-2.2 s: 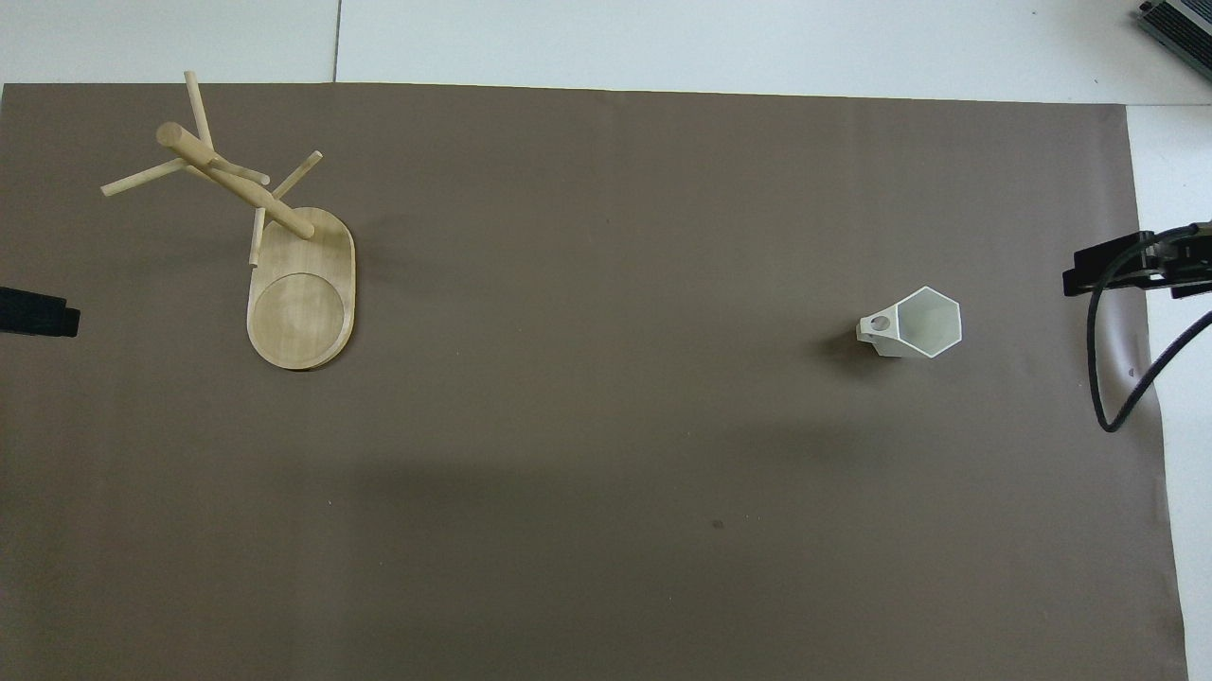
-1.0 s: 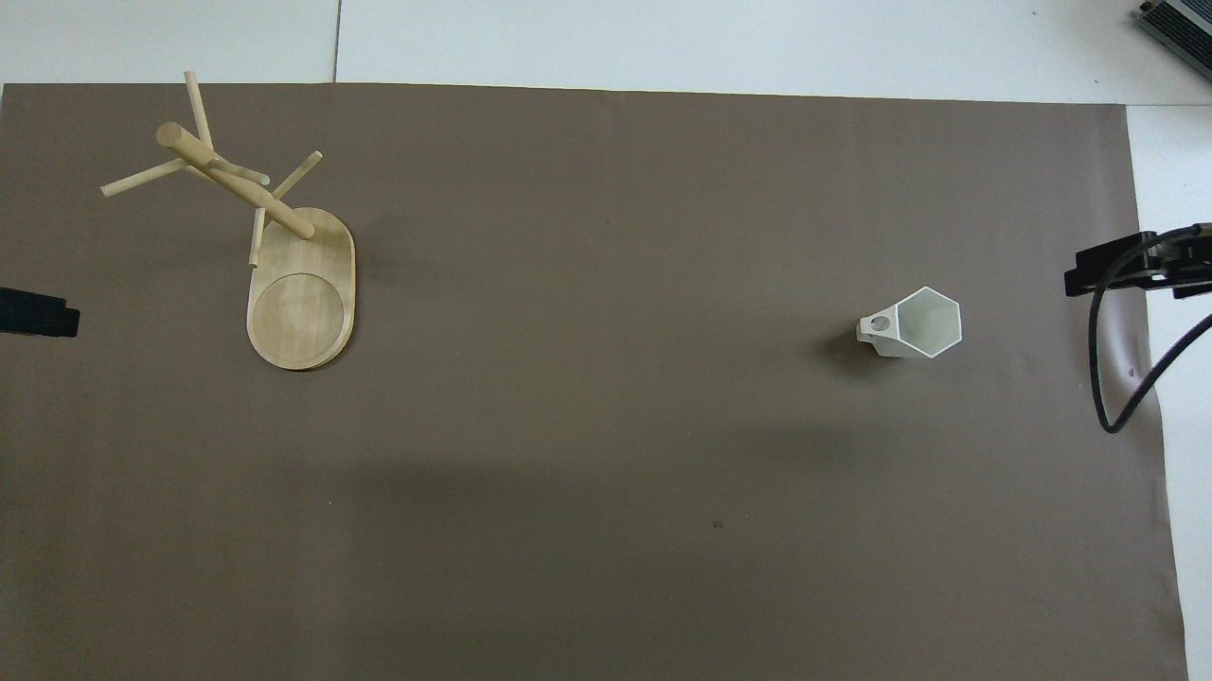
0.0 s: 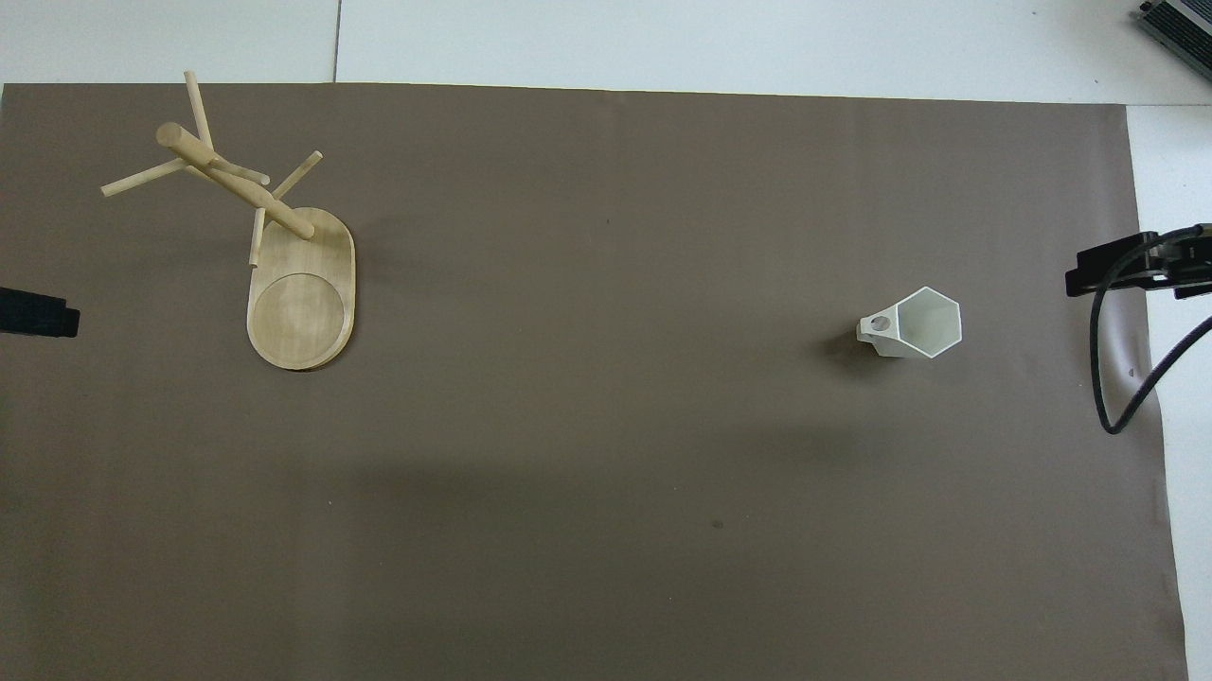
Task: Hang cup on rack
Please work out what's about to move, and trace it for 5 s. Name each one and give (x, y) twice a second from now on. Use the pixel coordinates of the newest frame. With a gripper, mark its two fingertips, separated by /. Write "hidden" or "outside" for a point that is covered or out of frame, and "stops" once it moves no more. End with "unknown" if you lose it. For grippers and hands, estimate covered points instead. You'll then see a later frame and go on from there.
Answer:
robot's right gripper: (1166, 285)/(1066, 283) (1166, 285)/(1067, 283) (1166, 285)/(1067, 283) (1167, 285)/(1067, 283) (1179, 287)/(1079, 283) (1175, 286)/(1075, 282) (1112, 269)/(1024, 269) (1021, 289)/(949, 286) (993, 301)/(925, 300) (987, 310)/(921, 311) (981, 318)/(915, 319)

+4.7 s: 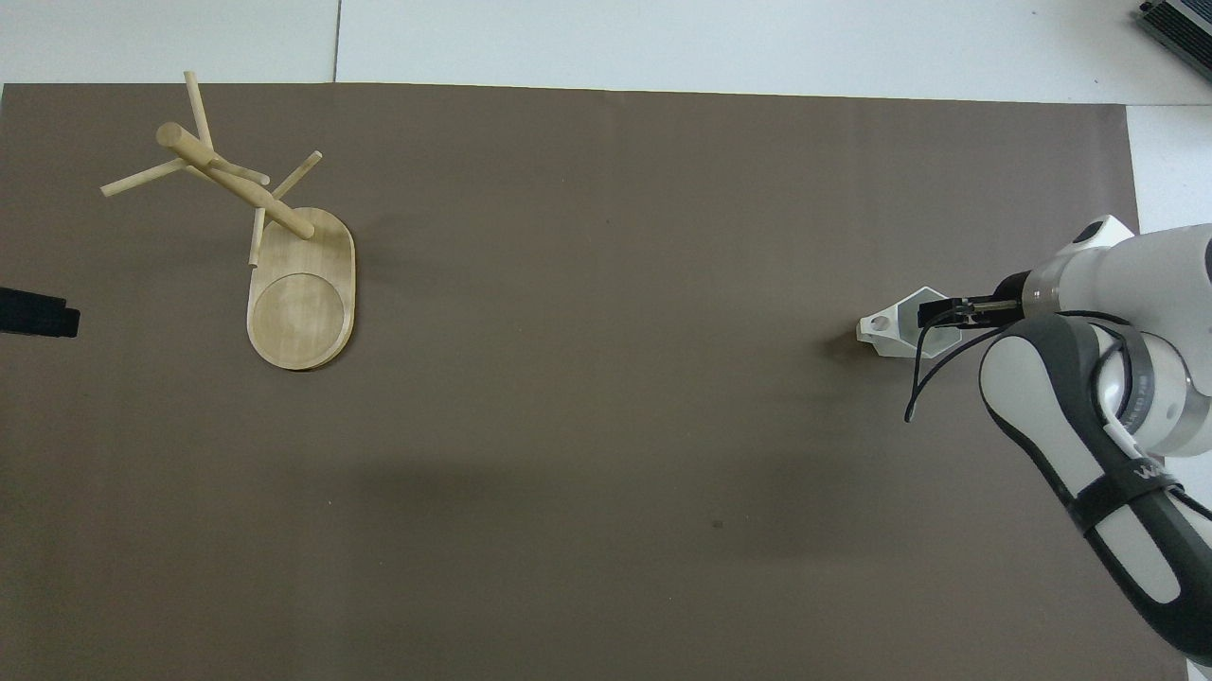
white hexagonal cup: (911, 323) (911, 323) (911, 323) (912, 323) (915, 323) (900, 300) (741, 250) (559, 250) (468, 276) (456, 310) (458, 317)
robot's left gripper: (64, 322)/outside (64, 322)/outside (64, 322)/outside (64, 322)/outside (64, 322)/outside (79, 328)/outside (87, 355)/outside (130, 368)/(47, 411) (176, 366)/(126, 457) (208, 295)/(206, 400) (249, 272)/(253, 374)
robot's right gripper: (982, 316)/(916, 317) (980, 319)/(915, 320) (962, 320)/(925, 320) (954, 316)/(934, 316) (945, 316)/(942, 316) (937, 297)/(934, 297) (795, 248)/(792, 247) (607, 244)/(605, 244) (529, 260)/(526, 259) (515, 311)/(512, 311) (521, 309)/(518, 308)

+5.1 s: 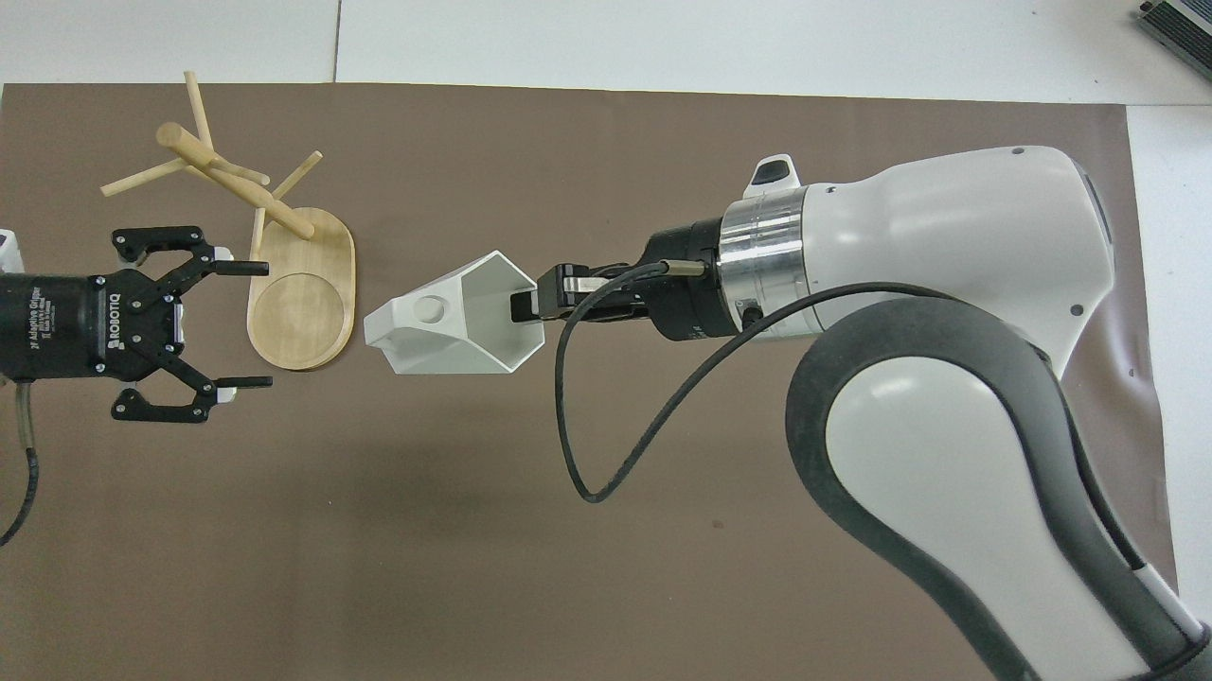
white hexagonal cup: (458, 316) (452, 303) (448, 305) (441, 305) (439, 305) (439, 303) (437, 305) (436, 305) (435, 306) (414, 313) (404, 298)
robot's left gripper: (265, 272)/(267, 375) (348, 268)/(349, 374) (364, 263)/(366, 370) (397, 266)/(400, 372) (398, 264)/(401, 371) (409, 279)/(412, 356) (407, 280)/(410, 357) (406, 280)/(409, 357) (405, 281)/(407, 359) (392, 288)/(395, 362) (343, 289)/(358, 348)
robot's right gripper: (521, 308)/(518, 308) (517, 296)/(514, 296) (512, 299)/(509, 299) (504, 297)/(501, 296) (504, 297)/(501, 296) (505, 296)/(501, 295) (504, 297)/(499, 297) (520, 284)/(489, 280) (542, 283)/(481, 275) (636, 236)/(571, 218) (884, 226)/(806, 232)

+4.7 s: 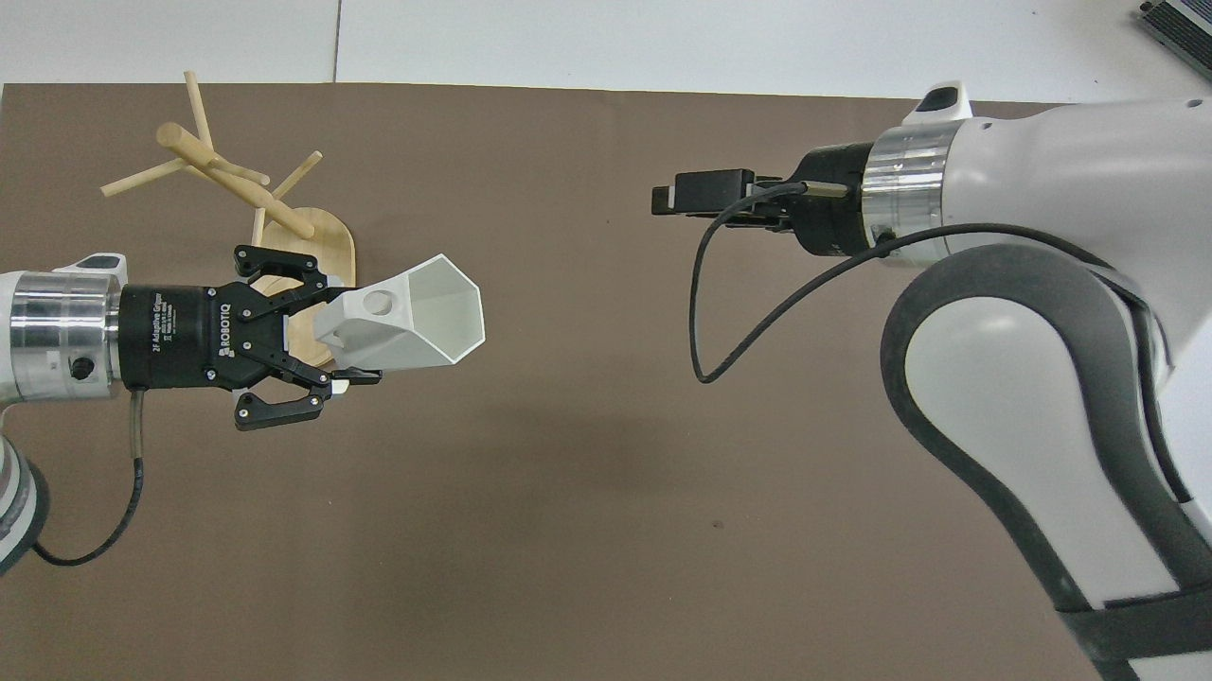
white hexagonal cup: (403, 316) (404, 288) (404, 260) (366, 234) (344, 220) (322, 211) (308, 206) (299, 202) (282, 197) (273, 195) (268, 194)
robot's left gripper: (371, 299)/(376, 369) (338, 278)/(361, 330) (366, 274)/(402, 314) (330, 255)/(372, 284) (313, 248)/(357, 269) (294, 242)/(340, 258) (278, 240)/(324, 252) (274, 237)/(321, 248) (258, 231)/(305, 240) stops
robot's right gripper: (712, 216)/(646, 202) (969, 236)/(884, 243) (1127, 245)/(1037, 236) (1114, 258)/(1022, 251) (1152, 271)/(1052, 264) (1167, 275)/(1065, 268) stops

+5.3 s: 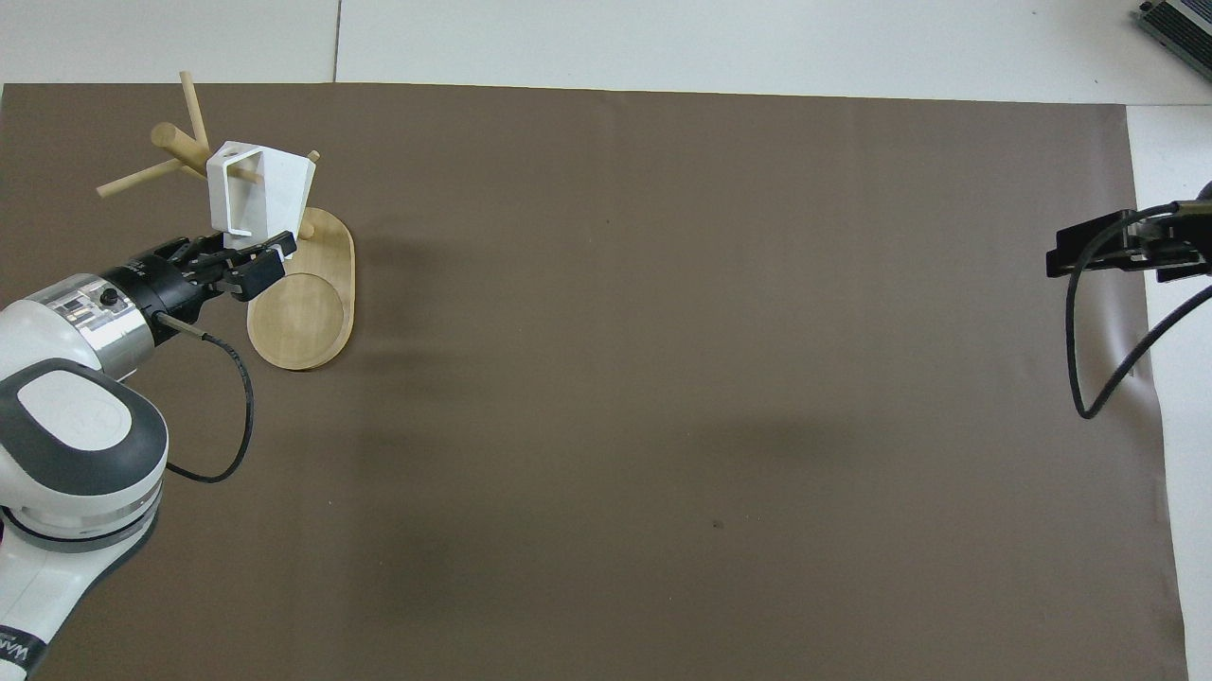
robot's left gripper: (238, 231)/(285, 237) (229, 232)/(287, 240) (219, 233)/(283, 242) (197, 242)/(263, 271) (135, 238)/(203, 294) (98, 219)/(135, 315) (96, 229)/(74, 327) (115, 269)/(44, 335) (109, 326)/(5, 345) (140, 340)/(32, 342) (135, 337)/(26, 339)

